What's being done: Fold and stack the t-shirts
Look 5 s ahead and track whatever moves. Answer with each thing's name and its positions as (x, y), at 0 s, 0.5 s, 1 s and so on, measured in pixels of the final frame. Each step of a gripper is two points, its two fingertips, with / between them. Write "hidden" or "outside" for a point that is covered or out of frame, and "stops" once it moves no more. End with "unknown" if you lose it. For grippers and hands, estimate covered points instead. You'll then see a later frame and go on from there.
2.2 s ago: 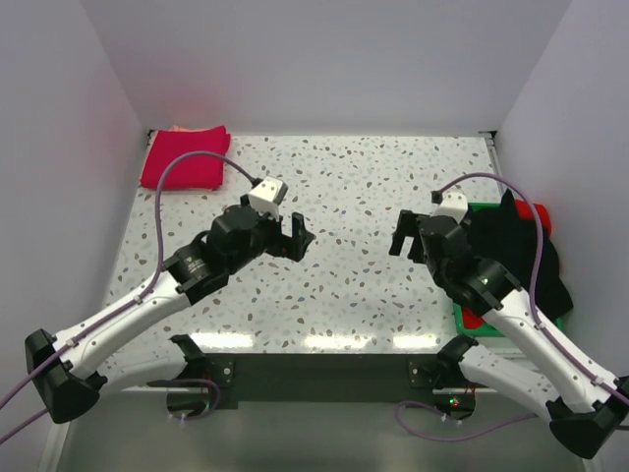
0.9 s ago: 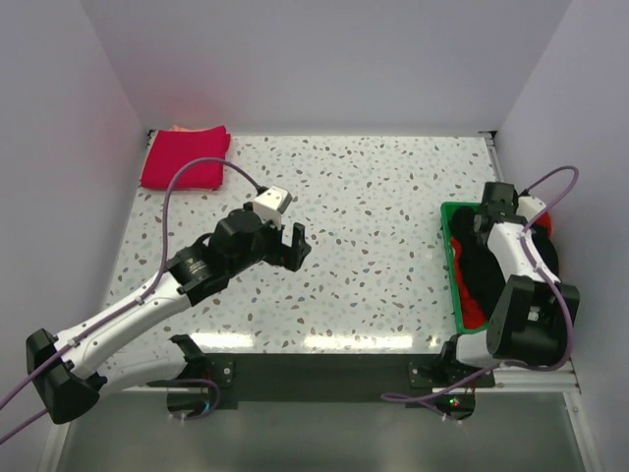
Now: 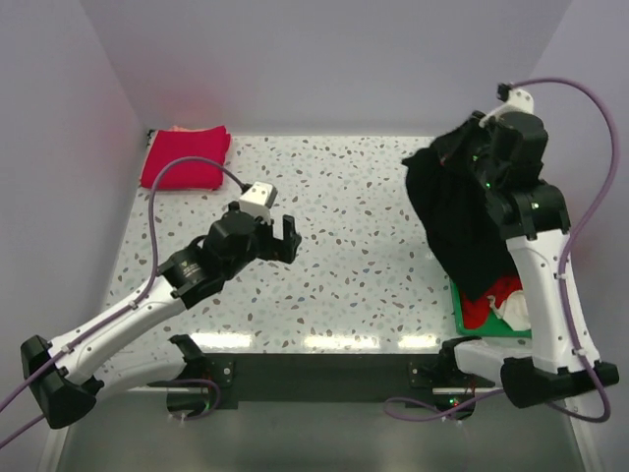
black t-shirt: (466, 206) (297, 178) (295, 252) (298, 261) (291, 251) (281, 248) (278, 251) (284, 247) (291, 241) (288, 238) (279, 237)
robot's left gripper: (266, 227)/(299, 237) (231, 217)/(267, 217) (229, 260)/(258, 251) (230, 306)/(254, 291) (217, 271)/(230, 253) (204, 261)/(221, 236) (194, 290)/(212, 264) (202, 301)/(220, 281) (209, 281)/(216, 275) (204, 250)/(204, 250) (183, 231)/(198, 215)
robot's right gripper: (440, 141)/(441, 141) (328, 133)/(330, 133) (372, 237)/(399, 240) (359, 246)/(385, 248) (335, 199)/(361, 199) (286, 222)/(309, 213) (299, 226)/(305, 224) (335, 211)/(335, 211) (387, 205)/(387, 205) (380, 249)/(380, 249) (349, 303)/(352, 303)

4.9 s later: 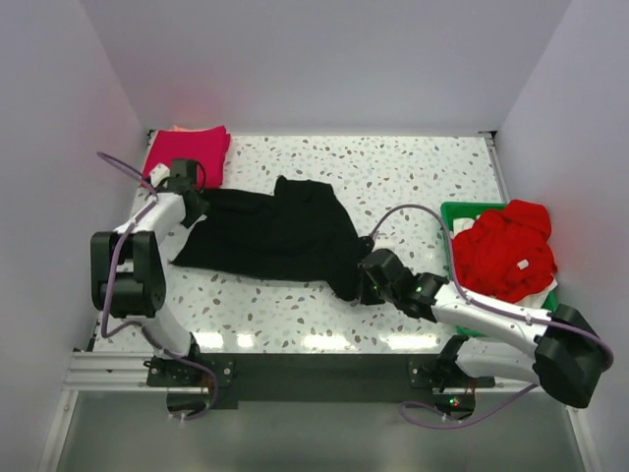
black t-shirt: (278, 236) (285, 241) (291, 245) (292, 246) (288, 249) (288, 249) (291, 241) (300, 215) (308, 191) (295, 164) (301, 163)
robot's left gripper: (190, 221)/(199, 213) (177, 279)/(192, 261) (183, 282)/(190, 272) (177, 261)/(177, 261) (169, 253)/(169, 253) (177, 257)/(177, 257) (179, 247)/(179, 247) (141, 158)/(141, 158) (103, 111)/(103, 111) (168, 64)/(168, 64) (143, 6)/(143, 6)
robot's right gripper: (354, 292)/(354, 292) (342, 300)/(355, 297) (365, 271)/(381, 271) (371, 269)/(390, 271) (376, 246)/(395, 252) (371, 241)/(379, 245) (381, 235)/(381, 235) (442, 159)/(442, 159) (527, 129)/(527, 129) (416, 60)/(416, 60) (426, 11)/(426, 11)

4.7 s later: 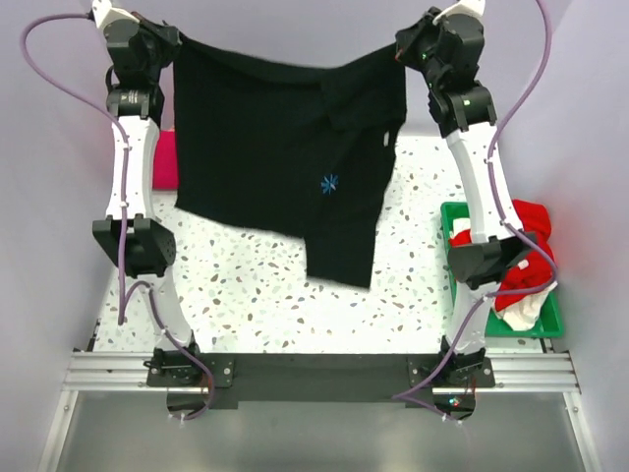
black t-shirt: (289, 152) (310, 171) (325, 192) (321, 212) (317, 216) (315, 223) (314, 224) (314, 224) (314, 224) (318, 223) (319, 221)
robot's left gripper: (172, 27)/(172, 27) (155, 50)/(155, 50) (204, 214)/(204, 214) (197, 254)/(197, 254) (187, 267)/(187, 267) (184, 278)/(184, 278) (192, 272)/(192, 272) (194, 270)/(194, 270) (194, 271)/(194, 271) (192, 271)/(192, 271) (184, 266)/(184, 266)
robot's right gripper: (402, 31)/(402, 31) (432, 72)/(432, 72) (416, 237)/(416, 237) (414, 265)/(421, 268) (411, 266)/(419, 270) (401, 250)/(412, 254) (404, 274)/(418, 279) (385, 316)/(400, 319) (387, 314)/(387, 314) (403, 305)/(403, 305) (414, 288)/(414, 288)

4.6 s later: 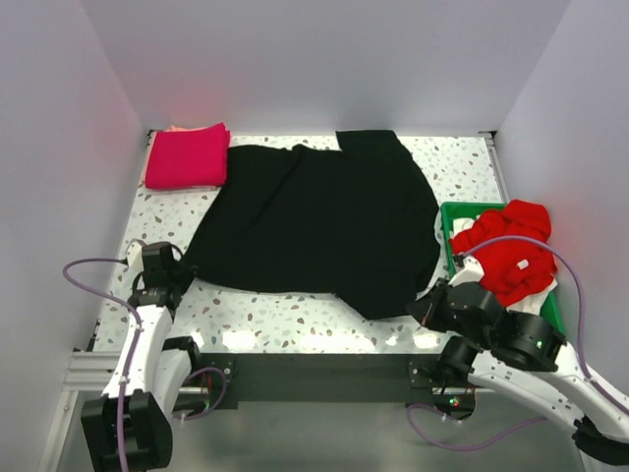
black t-shirt: (319, 222) (319, 220) (319, 218) (319, 216) (319, 213) stops
robot's left gripper: (190, 272)/(190, 272) (182, 266)/(182, 266) (199, 258)/(199, 258) (205, 225)/(205, 225) (206, 218)/(206, 218) (205, 219)/(205, 219) (204, 212)/(204, 212) (192, 217)/(205, 202) (190, 260)/(201, 244) (196, 249)/(203, 237) (200, 243)/(200, 243)
robot's right gripper: (407, 307)/(407, 307) (413, 288)/(413, 288) (391, 265)/(391, 265) (382, 214)/(382, 214) (392, 200)/(392, 200) (404, 203)/(404, 203) (411, 200)/(411, 200) (410, 206)/(412, 208) (396, 210)/(406, 214) (383, 224)/(394, 228) (376, 231)/(385, 235)

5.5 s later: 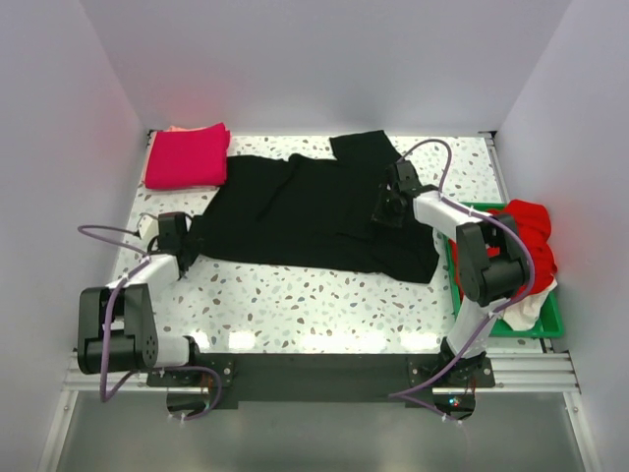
black t-shirt: (316, 211) (315, 216) (313, 219) (313, 219) (313, 219) (313, 219) (313, 219) (313, 219) (313, 220) (313, 237) (311, 240)
robot's left gripper: (195, 248)/(195, 248) (188, 260)/(188, 260) (186, 267)/(186, 267) (186, 268)/(186, 268) (187, 268)/(187, 268) (188, 264)/(188, 264) (192, 261)/(192, 261) (192, 263)/(192, 263) (188, 267)/(188, 267) (178, 276)/(181, 271) (175, 243)/(187, 229)
robot's right gripper: (372, 222)/(375, 223) (367, 233)/(375, 236) (364, 237)/(364, 237) (350, 208)/(350, 208) (341, 206)/(363, 211) (415, 252)/(435, 260) (412, 270)/(429, 278) (420, 270)/(420, 270) (432, 261)/(433, 261) (432, 268)/(443, 272) (407, 249)/(425, 256)

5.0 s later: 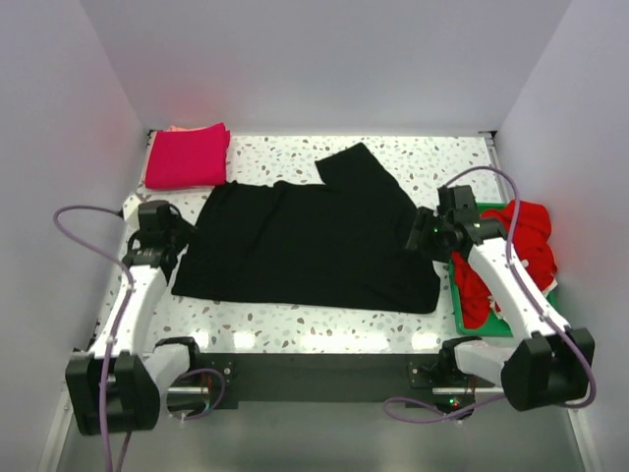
robot's left gripper: (177, 240)/(188, 227) (192, 197)/(203, 187) (193, 179)/(202, 170) (188, 176)/(198, 165) (192, 177)/(201, 170) (201, 175)/(210, 171) (208, 182)/(217, 180) (208, 183)/(208, 183) (198, 179)/(198, 179) (192, 187)/(192, 187) (191, 186)/(191, 186)
robot's right gripper: (404, 248)/(422, 255) (382, 223)/(398, 228) (374, 222)/(390, 226) (372, 222)/(388, 226) (369, 221)/(385, 225) (369, 220)/(385, 224) (368, 219)/(384, 224) (368, 220)/(384, 224) (366, 205)/(382, 208) (377, 162)/(393, 165) (379, 174)/(393, 176)

